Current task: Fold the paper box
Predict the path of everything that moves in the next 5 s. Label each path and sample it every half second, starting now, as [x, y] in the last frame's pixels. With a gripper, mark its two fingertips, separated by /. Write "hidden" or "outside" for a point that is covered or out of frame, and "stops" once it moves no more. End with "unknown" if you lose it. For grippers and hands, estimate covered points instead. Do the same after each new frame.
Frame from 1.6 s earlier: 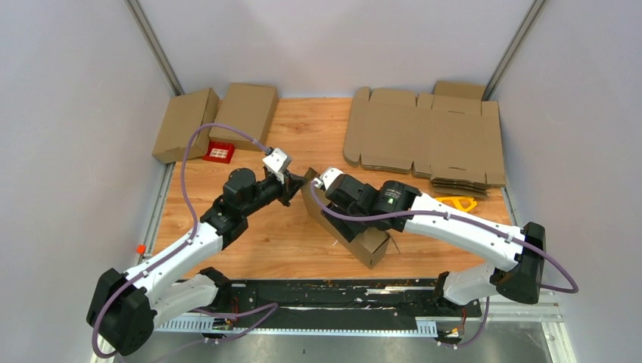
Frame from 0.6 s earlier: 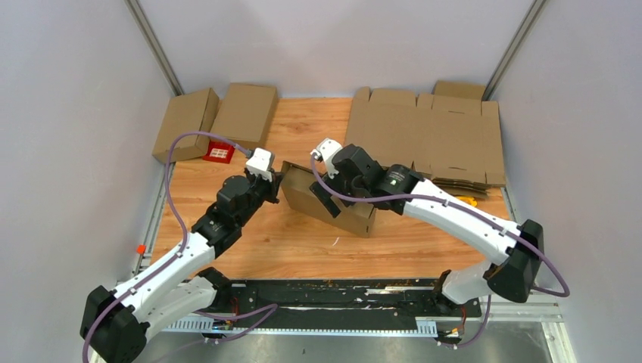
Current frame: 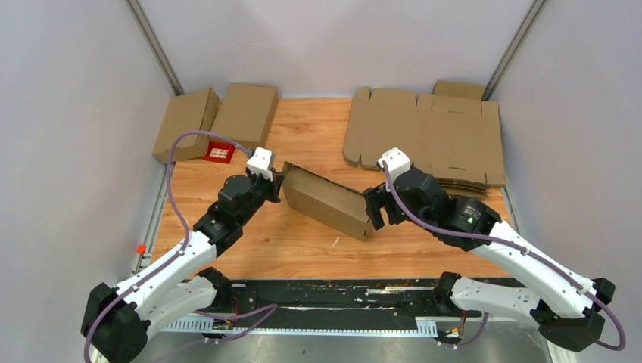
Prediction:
robot's right gripper: [368, 210]/[393, 196] [374, 205]/[389, 202] [369, 203]/[376, 203] [373, 202]/[375, 202] [372, 203]/[374, 203] [371, 204]/[373, 205] [372, 203]/[374, 204] [377, 201]/[378, 202] [374, 203]/[375, 204] [366, 204]/[374, 207] [363, 197]/[381, 198]

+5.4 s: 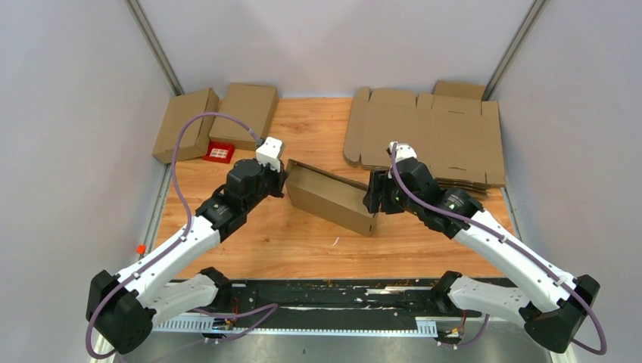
robot's right gripper: [365, 201]/[384, 198] [374, 197]/[387, 197] [374, 196]/[384, 196] [378, 197]/[390, 196] [380, 197]/[385, 197] [381, 201]/[383, 201] [379, 201]/[382, 202] [379, 200]/[382, 202] [378, 201]/[383, 204] [388, 201]/[389, 201] [389, 202]/[391, 203]

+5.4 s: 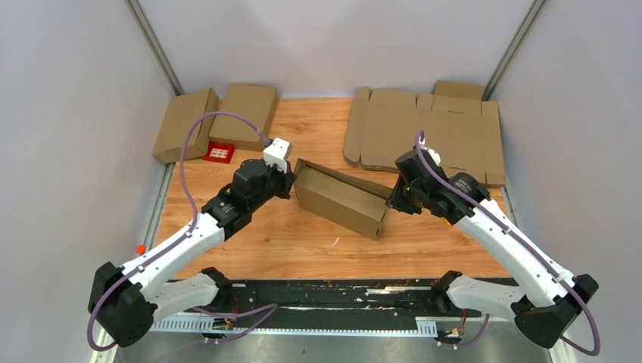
robot's left gripper: [295, 174]/[295, 174] [289, 174]/[296, 177] [281, 176]/[292, 180] [336, 221]/[336, 221] [373, 227]/[373, 227] [383, 221]/[383, 221] [384, 215]/[384, 215] [383, 214]/[383, 214] [347, 213]/[348, 213] [283, 177]/[297, 183] [284, 175]/[284, 175]

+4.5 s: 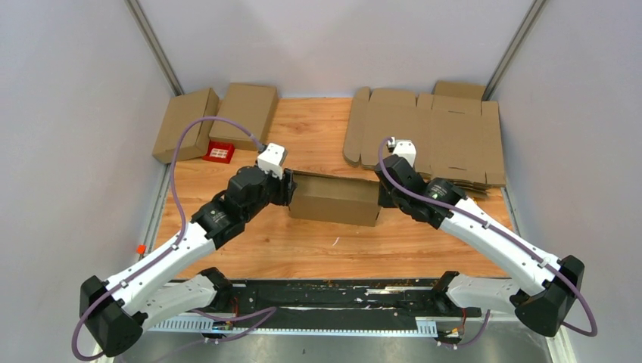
robot's left gripper: [282, 176]/[296, 182] [284, 175]/[284, 175] [284, 179]/[284, 179] [286, 181]/[286, 181] [286, 181]/[286, 181] [287, 181]/[287, 181] [287, 184]/[287, 184] [282, 187]/[290, 190] [277, 179]/[291, 185] [271, 175]/[287, 180] [277, 175]/[289, 179]
robot's right gripper: [382, 194]/[383, 194] [381, 194]/[382, 194] [379, 189]/[382, 189] [370, 200]/[397, 192] [370, 184]/[396, 179] [378, 195]/[389, 194] [383, 183]/[388, 182] [382, 185]/[383, 185] [379, 187]/[380, 186] [373, 197]/[393, 192] [368, 183]/[394, 177]

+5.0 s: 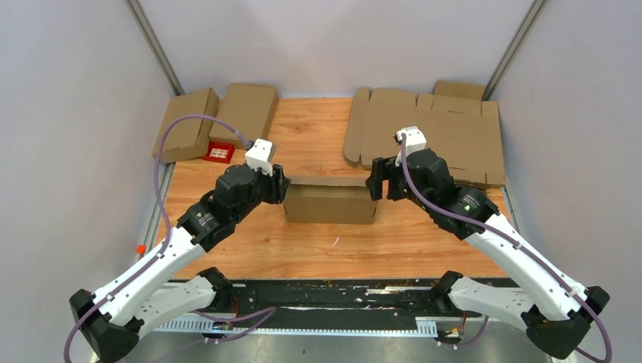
robot's left gripper: [277, 175]/[290, 179] [274, 181]/[288, 184] [277, 183]/[288, 185] [276, 178]/[285, 179] [284, 181]/[284, 181] [284, 183]/[284, 183] [286, 184]/[286, 184] [272, 168]/[297, 178] [332, 158]/[346, 182] [336, 165]/[345, 191] [339, 176]/[344, 202]
robot's right gripper: [368, 182]/[394, 176] [374, 182]/[392, 181] [374, 183]/[380, 183] [382, 181]/[388, 181] [376, 182]/[377, 182] [375, 183]/[376, 183] [373, 183]/[374, 183] [361, 182]/[381, 177] [378, 184]/[404, 173] [388, 182]/[416, 174] [387, 183]/[414, 176]

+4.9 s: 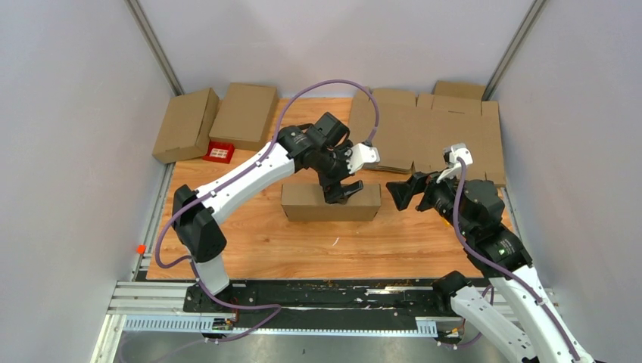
brown cardboard box: [330, 202] [329, 202] [329, 194] [329, 196] [327, 193] [314, 173] [261, 107] [252, 111] [245, 112] stops
robot's left gripper: [339, 176]/[345, 202] [337, 176]/[342, 202] [328, 164]/[336, 190] [330, 177]/[336, 202] [328, 179]/[333, 198] [313, 164]/[321, 183] [272, 93]/[286, 106] [267, 101]/[275, 112] [263, 103]/[280, 116] [265, 115]/[290, 123] [247, 160]/[275, 161]
robot's right gripper: [387, 183]/[415, 176] [388, 183]/[415, 176] [388, 183]/[416, 175] [388, 183]/[415, 175] [388, 183]/[415, 176] [388, 183]/[414, 176] [385, 185]/[411, 178] [378, 187]/[402, 180] [374, 186]/[398, 180] [375, 187]/[398, 181] [372, 180]/[398, 181]

